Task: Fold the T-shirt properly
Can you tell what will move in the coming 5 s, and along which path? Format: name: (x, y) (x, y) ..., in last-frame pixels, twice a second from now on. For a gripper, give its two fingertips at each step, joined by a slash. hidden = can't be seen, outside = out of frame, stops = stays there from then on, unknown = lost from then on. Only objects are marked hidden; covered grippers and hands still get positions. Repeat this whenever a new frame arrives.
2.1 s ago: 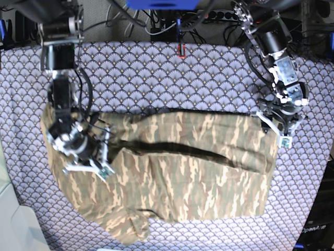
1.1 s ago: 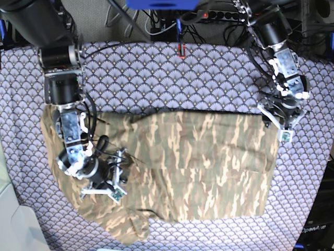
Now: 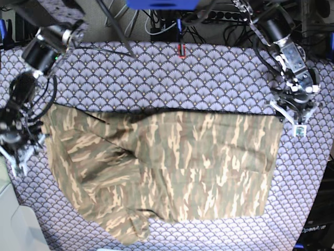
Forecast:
robot's left gripper: (291, 120)/(279, 120) (291, 121)/(272, 123) (291, 112)/(273, 116) (288, 116)/(270, 120) (289, 116)/(273, 123) (284, 118)/(269, 126) (277, 125)/(275, 126) (277, 123)/(276, 124) (279, 121)/(279, 121) (284, 121)/(284, 122) (284, 122)/(283, 123)
robot's right gripper: (37, 154)/(21, 156) (39, 124)/(17, 123) (39, 122)/(17, 122) (40, 119)/(18, 120) (40, 120)/(18, 120) (38, 117)/(16, 117) (38, 115)/(16, 116) (31, 108)/(9, 107) (47, 116)/(25, 115) (50, 116)/(30, 115) (51, 116)/(31, 115)

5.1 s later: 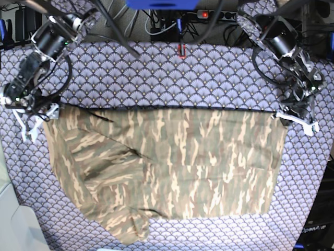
camouflage T-shirt: (161, 165) (161, 165) (161, 164) (161, 159) (163, 148) (163, 134) (164, 127) (164, 124) stops
robot's left gripper: (284, 122)/(283, 123) (284, 122)/(283, 123) (284, 122)/(283, 122) (284, 120)/(283, 120) (292, 104)/(291, 104) (294, 93)/(293, 93) (295, 83)/(294, 83) (294, 78)/(294, 78) (298, 77)/(286, 78) (304, 71)/(292, 72) (319, 73)/(306, 75)
robot's right gripper: (56, 114)/(36, 113) (65, 116)/(45, 115) (61, 115)/(60, 115) (48, 103)/(47, 103) (49, 94)/(48, 94) (48, 78)/(47, 78) (50, 69)/(49, 69) (50, 66)/(49, 66) (53, 64)/(39, 64) (33, 60)/(18, 59) (27, 65)/(12, 65)

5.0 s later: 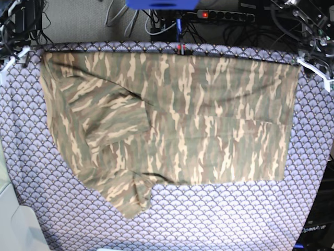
robot's left gripper: (319, 73)/(306, 75) (333, 107)/(322, 109) (324, 96)/(312, 98) (327, 97)/(314, 100) (330, 94)/(317, 96) outside/(322, 97) outside/(322, 97) (333, 94)/(320, 96) (333, 94)/(320, 96) outside/(323, 108) (318, 139)/(305, 140)
robot's right gripper: (27, 65)/(12, 65) (6, 95)/outside (46, 164)/(30, 165) (68, 175)/(53, 175) (84, 168)/(69, 169) (86, 170)/(71, 171) (82, 170)/(67, 170) (79, 167)/(64, 167) (75, 165)/(68, 165) (74, 169)/(73, 169) (71, 162)/(71, 162)

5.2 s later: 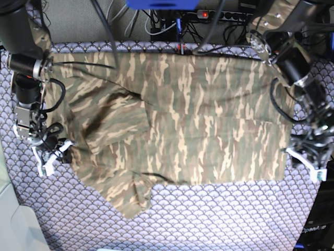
camouflage T-shirt: (163, 122) (163, 122) (163, 122) (163, 122) (163, 122) (163, 122) (163, 122) (163, 121) (163, 120) (162, 117) (162, 112)
robot's left gripper: (304, 164)/(292, 165) (298, 168)/(286, 171) (290, 169)/(278, 173) (286, 161)/(275, 165) (284, 161)/(274, 164) (278, 161)/(276, 162) (278, 161)/(276, 162) (278, 161)/(277, 162) (282, 166)/(281, 166) (287, 163)/(286, 163) (292, 155)/(291, 155)
robot's right gripper: (72, 162)/(71, 162) (72, 161)/(71, 161) (72, 161)/(71, 161) (72, 161)/(71, 161) (72, 161)/(71, 161) (71, 161)/(70, 161) (68, 158)/(67, 158) (68, 158)/(67, 158) (67, 158)/(66, 158) (61, 155)/(60, 156) (64, 146)/(63, 146)

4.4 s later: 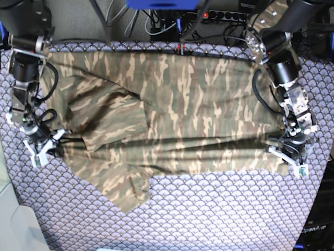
camouflage T-shirt: (162, 118) (162, 113) (161, 107) (158, 98) (158, 93) (158, 91) (158, 89) (158, 87) (158, 84) (158, 83) (158, 82)
robot's left gripper: (286, 162)/(285, 163) (293, 159)/(292, 159) (295, 149)/(294, 149) (293, 131)/(292, 131) (294, 126)/(293, 127) (294, 119)/(293, 119) (294, 115)/(293, 115) (293, 115)/(292, 115) (290, 113)/(289, 113) (288, 104)/(287, 104) (289, 101)/(288, 102)
robot's right gripper: (64, 156)/(63, 157) (64, 147)/(63, 148) (49, 139)/(48, 140) (47, 123)/(46, 124) (46, 107)/(45, 107) (46, 95)/(45, 95) (42, 92)/(41, 92) (45, 75)/(44, 75) (48, 65)/(47, 65) (47, 58)/(45, 58) (48, 55)/(46, 55)

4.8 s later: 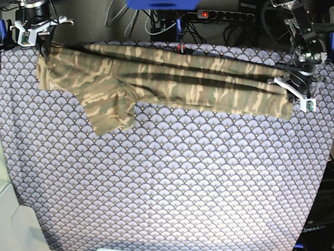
robot's left gripper: (289, 101)/(288, 101) (290, 101)/(287, 102) (294, 97)/(282, 98) (289, 94)/(277, 94) (291, 90)/(279, 91) stops
robot's right gripper: (47, 55)/(46, 55) (51, 51)/(50, 51) (51, 54)/(40, 54) (30, 64)/(19, 64) (50, 119)/(31, 124) (89, 130)/(70, 138) (100, 127)/(83, 134) (105, 130)/(88, 137) (111, 130)/(94, 136) (99, 132)/(98, 132) (85, 134)/(84, 134)

